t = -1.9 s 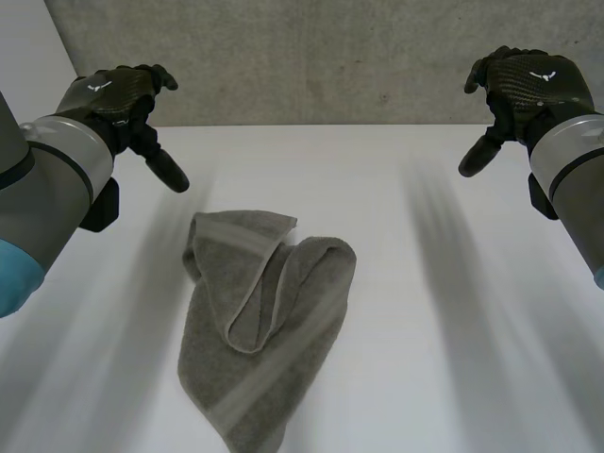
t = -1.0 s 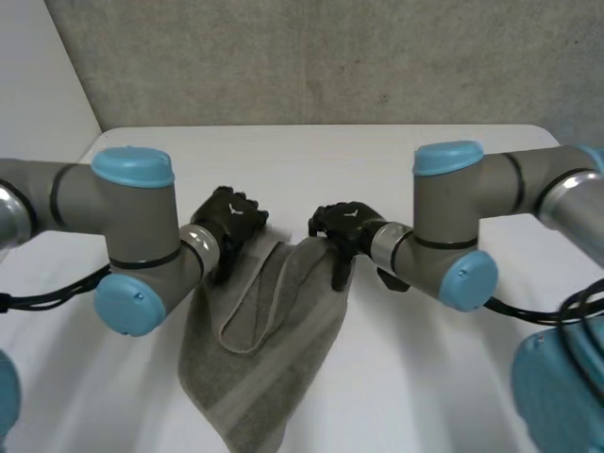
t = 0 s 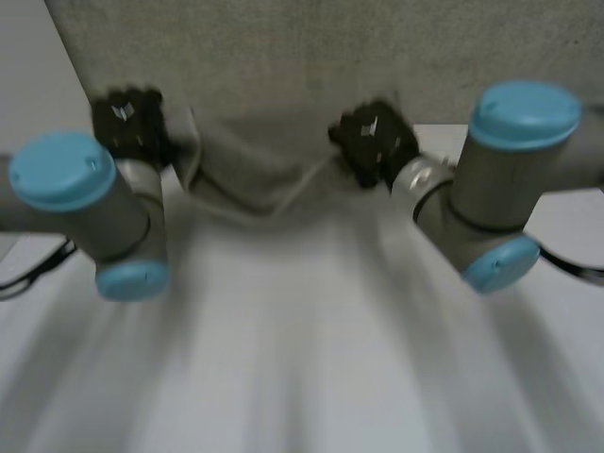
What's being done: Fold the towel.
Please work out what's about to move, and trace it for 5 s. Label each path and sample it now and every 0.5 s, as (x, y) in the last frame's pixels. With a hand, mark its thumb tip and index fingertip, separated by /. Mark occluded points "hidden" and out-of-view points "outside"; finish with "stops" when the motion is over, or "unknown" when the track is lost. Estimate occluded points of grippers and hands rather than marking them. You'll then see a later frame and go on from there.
gray towel: (283, 160) (274, 220) (264, 280) (270, 283) (279, 272) (288, 261) (291, 154) (294, 189) (292, 249) (290, 256) (290, 259)
left robot hand: (174, 157)/(165, 142) (165, 247)/(178, 194) (157, 337)/(191, 247) (154, 338)/(193, 252) (153, 316)/(192, 245) (151, 294)/(192, 238) (154, 184)/(173, 135) (163, 242)/(182, 187) (157, 321)/(185, 263) (139, 327)/(169, 270) (131, 325)/(162, 269)
right robot hand: (366, 183)/(336, 142) (385, 242)/(353, 201) (405, 301)/(370, 260) (417, 301)/(383, 262) (427, 287)/(396, 249) (438, 272)/(408, 236) (435, 148)/(410, 106) (427, 229)/(400, 188) (430, 318)/(398, 275) (461, 305)/(433, 261) (471, 320)/(439, 270)

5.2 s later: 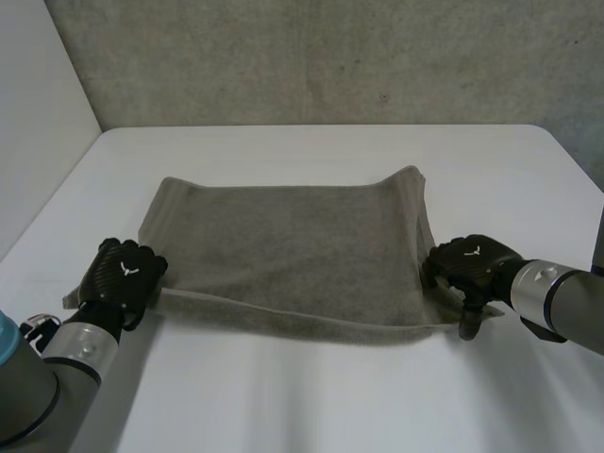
gray towel: (291, 260) (294, 248) (296, 243) (296, 247) (318, 235) (349, 226) (337, 255) (329, 258) (337, 258) (369, 262) (401, 266)
left robot hand: (131, 326)/(162, 270) (130, 322)/(160, 268) (127, 317)/(156, 261) (126, 320)/(156, 263) (113, 279)/(136, 235) (108, 215)/(120, 188) (152, 237)/(165, 211) (163, 224)/(170, 170) (162, 222)/(165, 147) (153, 249)/(158, 176) (144, 276)/(152, 204)
right robot hand: (466, 335)/(430, 282) (480, 304)/(455, 273) (491, 271)/(476, 254) (493, 265)/(481, 247) (528, 213)/(513, 195) (558, 150)/(539, 133) (501, 199)/(484, 183) (485, 199)/(469, 162) (500, 194)/(484, 143) (543, 197)/(527, 158) (586, 200)/(571, 172)

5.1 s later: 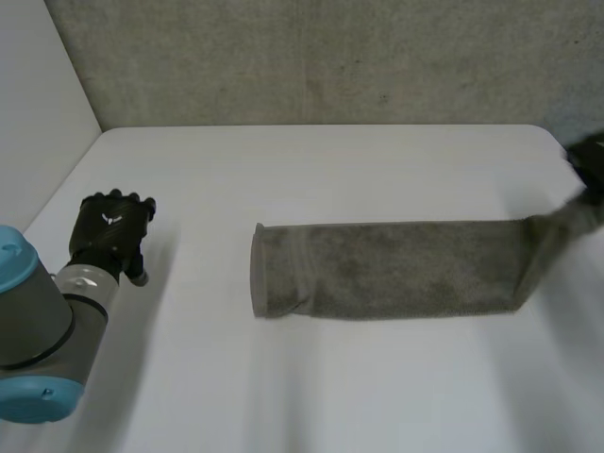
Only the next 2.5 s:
gray towel: (408, 267) (350, 266) (333, 271) (317, 273) (307, 276) (310, 276)
left robot hand: (142, 281)/(151, 210) (167, 266)/(179, 191) (188, 267)/(204, 192) (199, 258)/(214, 180) (225, 251)/(236, 171) (254, 284)/(264, 208)
right robot hand: (595, 200)/(579, 175) (366, 253)/(336, 211) (413, 269)/(380, 222) (369, 254)/(340, 209) (327, 299)/(295, 239) (346, 315)/(314, 250)

